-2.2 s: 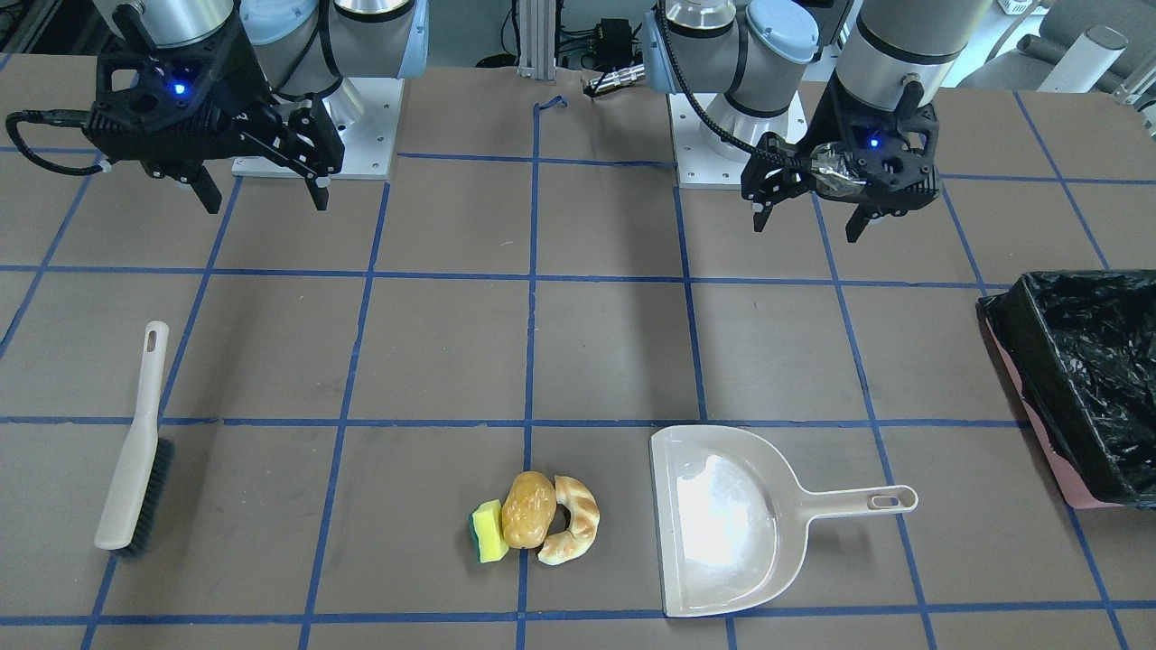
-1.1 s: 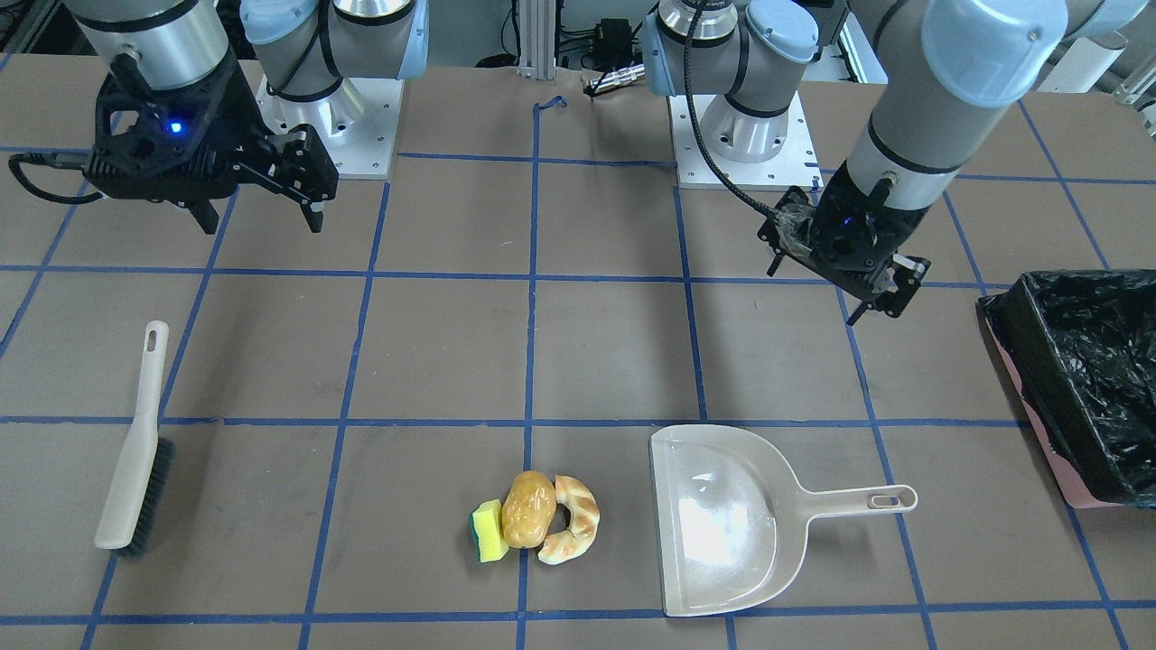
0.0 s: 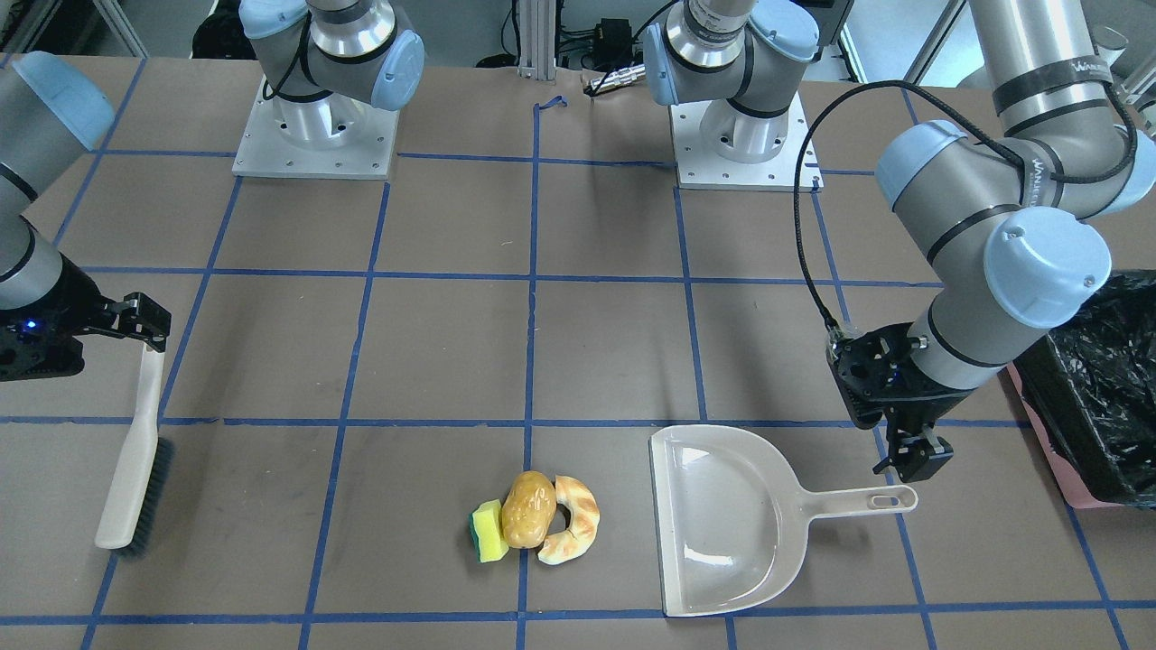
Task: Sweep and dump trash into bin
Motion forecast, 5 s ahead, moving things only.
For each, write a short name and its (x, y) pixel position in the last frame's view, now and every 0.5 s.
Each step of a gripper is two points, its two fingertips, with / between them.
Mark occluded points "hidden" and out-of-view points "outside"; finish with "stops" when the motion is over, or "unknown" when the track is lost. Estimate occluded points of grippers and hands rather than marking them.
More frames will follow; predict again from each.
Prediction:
white hand brush: (135, 448) (135, 448) (135, 448) (135, 448) (140, 450) (149, 456) (159, 462) (222, 474) (312, 488) (387, 494) (446, 487)
yellow and green sponge: (489, 531) (489, 531) (489, 531) (489, 531) (489, 531) (489, 531) (489, 531) (489, 531) (489, 531) (499, 532) (519, 536)
golden oval bread roll: (527, 509) (527, 509) (527, 509) (527, 509) (527, 509) (527, 509) (527, 509) (527, 509) (527, 509) (536, 509) (554, 510)
curved croissant: (573, 520) (573, 520) (573, 520) (573, 520) (573, 520) (573, 520) (573, 520) (573, 520) (573, 520) (580, 519) (598, 517)
robot's left gripper: (875, 470)/(846, 400) (880, 507)/(859, 436) (884, 542)/(863, 470) (883, 544)/(861, 474) (878, 536)/(856, 470) (869, 531)/(850, 474) (866, 523)/(850, 478) (863, 518)/(850, 483) (857, 513)/(848, 487) stops
robot's right gripper: (162, 347)/(85, 353) (176, 350)/(107, 359) (187, 351)/(121, 359) (187, 352)/(129, 359) (173, 357)/(151, 359) (169, 357)/(148, 359) (187, 361)/(165, 362) (264, 367)/(242, 365) (359, 389)/(338, 386) (427, 383)/(406, 379) (478, 378)/(459, 374)

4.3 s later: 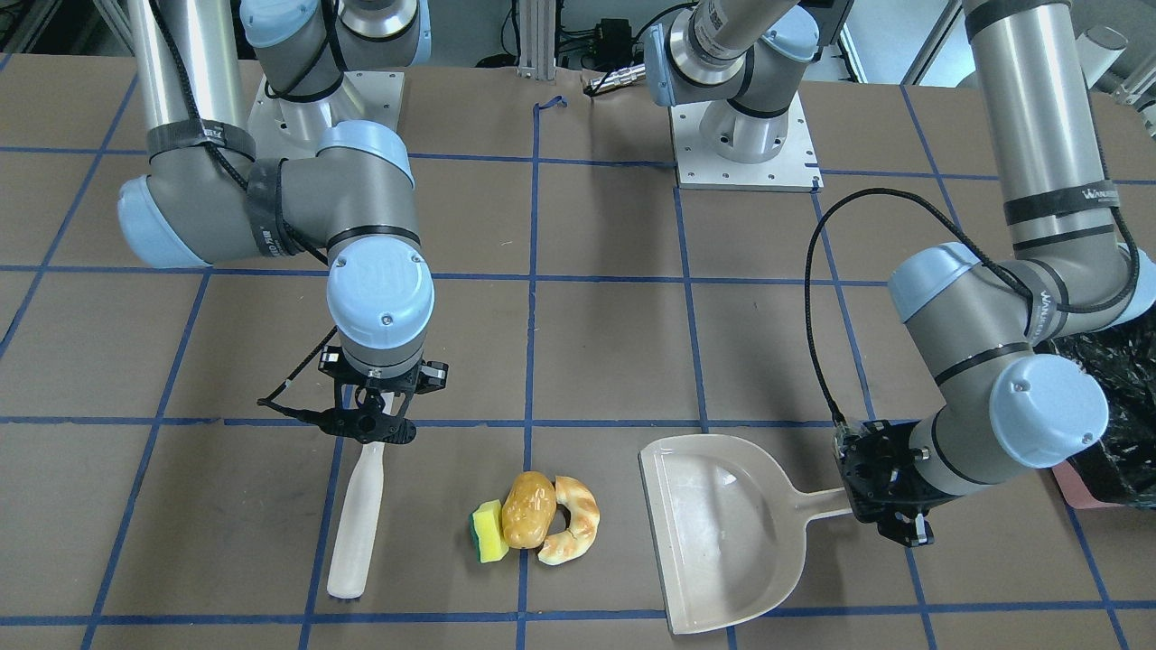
white hand brush: (361, 497) (420, 490) (478, 483) (536, 477) (559, 475) (581, 474) (605, 472) (637, 465) (670, 459) (693, 452) (705, 444)
yellow and green sponge: (489, 531) (510, 534) (530, 538) (550, 542) (574, 537) (599, 533) (622, 529) (645, 527) (667, 526) (681, 524) (684, 520)
golden oval bread roll: (527, 509) (546, 510) (564, 510) (583, 511) (604, 506) (625, 501) (647, 499) (678, 508) (708, 518) (724, 524) (723, 524)
curved croissant: (573, 520) (590, 518) (607, 515) (624, 513) (642, 505) (660, 496) (679, 490) (704, 495) (729, 499) (742, 502) (742, 503)
robot's right gripper: (399, 388)/(378, 384) (457, 378)/(437, 375) (506, 380)/(487, 377) (567, 381)/(548, 377) (609, 365)/(590, 361) (621, 370)/(602, 366) (630, 375)/(611, 372) (658, 369)/(639, 366) (704, 360)/(685, 357) (748, 352)/(729, 348) (778, 346)/(758, 340)

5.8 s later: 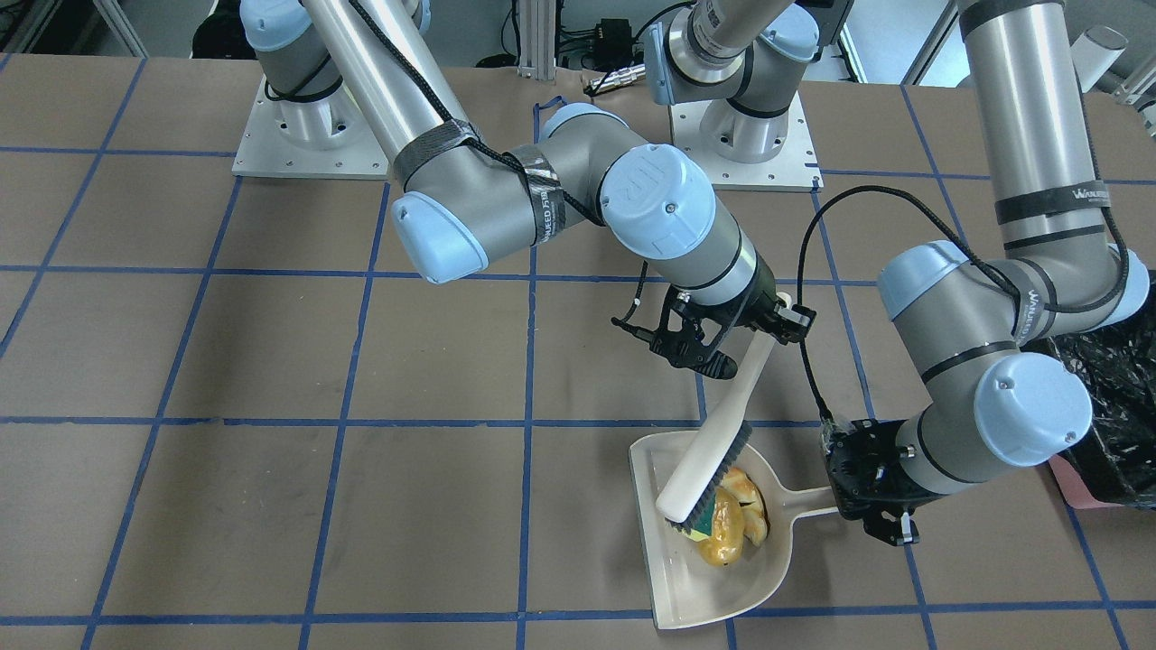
white hand brush: (722, 432) (726, 448) (722, 454) (717, 460) (712, 465) (654, 480) (527, 495) (404, 484) (294, 458) (211, 460) (138, 472)
white dustpan: (732, 524) (730, 522) (730, 522) (730, 522) (730, 522) (731, 520) (734, 524) (774, 510) (834, 487) (929, 427) (1038, 353)
yellow and green sponge: (690, 515) (680, 513) (676, 517) (674, 522) (671, 527) (672, 529) (674, 531) (712, 517) (768, 492) (859, 431) (963, 355)
golden oval bread roll: (721, 525) (719, 524) (719, 525) (719, 526) (719, 527) (717, 526) (722, 528) (762, 514) (820, 490) (913, 431) (1019, 358)
curved croissant: (741, 504) (739, 502) (739, 501) (739, 501) (739, 500) (736, 497) (738, 498) (776, 483) (833, 460) (923, 403) (1025, 334)
robot's left gripper: (843, 512)/(835, 486) (841, 510)/(833, 484) (841, 510)/(833, 484) (841, 510)/(833, 484) (842, 510)/(833, 484) (843, 509)/(835, 484) (846, 511)/(837, 484) (880, 503)/(870, 476) (949, 475)/(938, 448) (1054, 421)/(1043, 395) outside/(1154, 336)
robot's right gripper: (786, 334)/(766, 327) (780, 345)/(760, 340) (782, 365)/(763, 359) (794, 376)/(775, 368) (797, 381)/(779, 370) (740, 399)/(723, 388) (609, 410)/(591, 400) (461, 389)/(441, 379) (350, 357)/(329, 350) (248, 345)/(226, 341) (171, 366)/(147, 364)

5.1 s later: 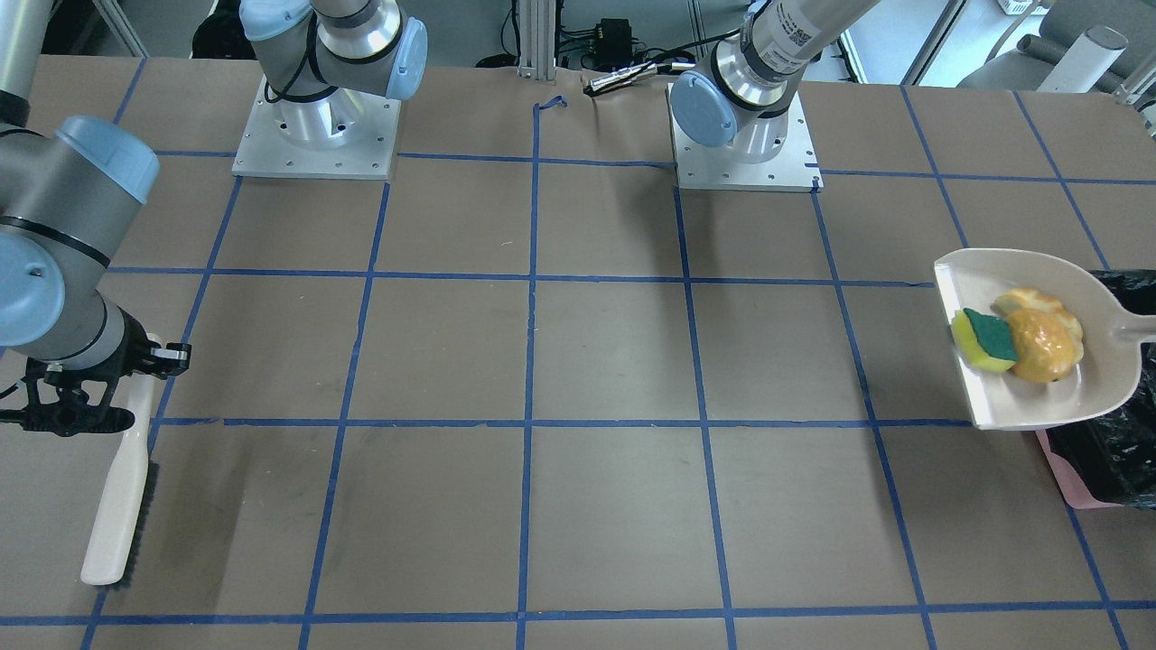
white dustpan: (1060, 338) (1127, 305) (1152, 304) (1154, 307) (1154, 310) (1154, 317) stops
yellow and green sponge: (984, 339) (1053, 303) (1100, 303) (1122, 305) (1137, 308) (1140, 313) (1143, 319) (1121, 338) (1096, 358) hidden hidden
golden oval bread roll: (1040, 343) (1111, 309) (1149, 305) hidden hidden hidden hidden hidden (1057, 338) stops
curved croissant: (1046, 320) (1118, 290) hidden hidden hidden hidden hidden hidden (1111, 330) (1100, 340) (1090, 349)
robot's right gripper: (166, 371)/(142, 370) (151, 378)/(128, 377) (171, 384)/(150, 383) (176, 383)/(155, 383) (175, 384)/(154, 383) (182, 384)/(140, 382) (146, 387)/(69, 382) (92, 324)/outside (212, 281)/(103, 280) (260, 218)/(148, 220) (265, 205)/(153, 207)

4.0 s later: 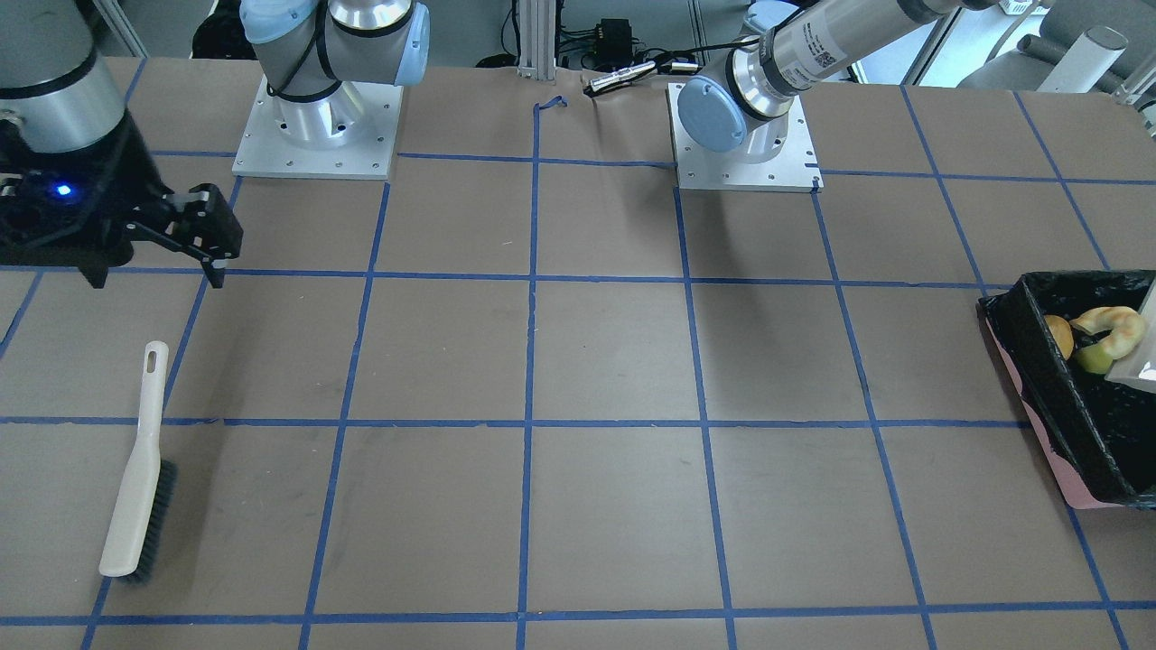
white dustpan: (1154, 325) (1154, 326) (1154, 326) (1124, 344) (991, 415) (858, 486) (804, 509) (774, 515) (767, 518) stops
curved croissant: (1111, 330) (1100, 340) (1090, 349) (1082, 356) (1082, 356) (1082, 356) hidden hidden hidden hidden hidden
robot's left gripper: outside outside outside outside outside (990, 511)/(982, 480) (909, 518)/(903, 489) (890, 525)/(884, 497) (878, 519)/(872, 492) (871, 536)/(861, 489) (844, 486)/(828, 437)
robot's right gripper: (212, 281)/(103, 280) (260, 218)/(148, 220) (265, 205)/(153, 207) (287, 212)/(183, 217) (289, 211)/(185, 215) (290, 210)/(186, 214) (302, 207)/(199, 214) stops

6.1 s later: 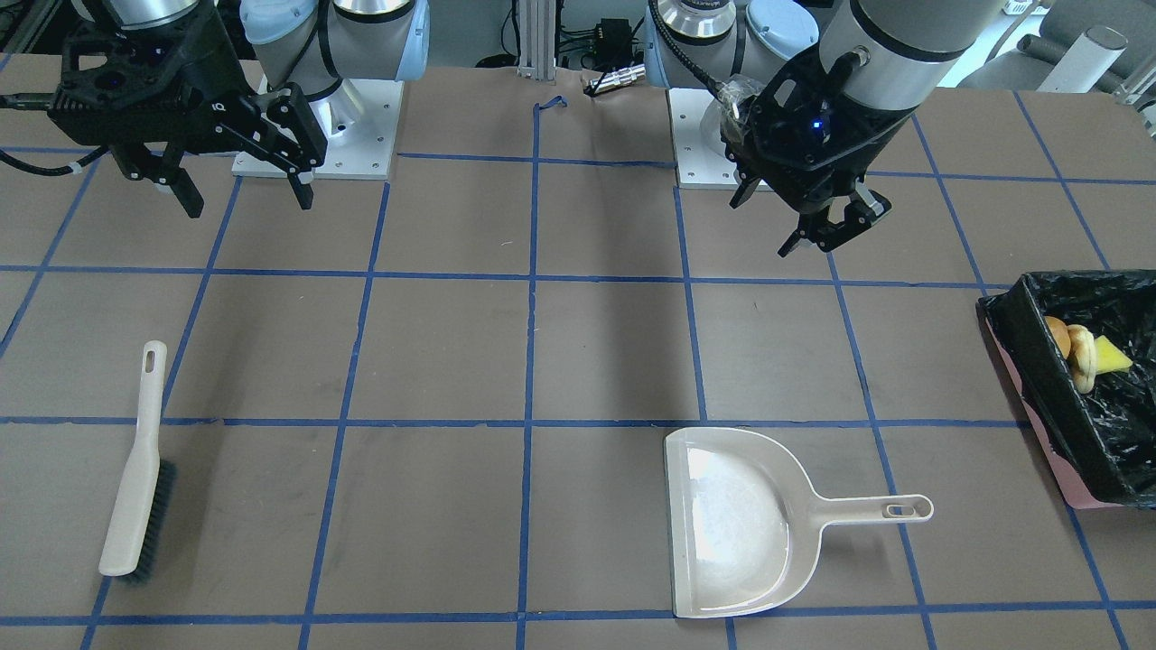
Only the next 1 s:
robot's left gripper: (782, 249)/(737, 205) (788, 225)/(728, 191) (812, 208)/(727, 177)

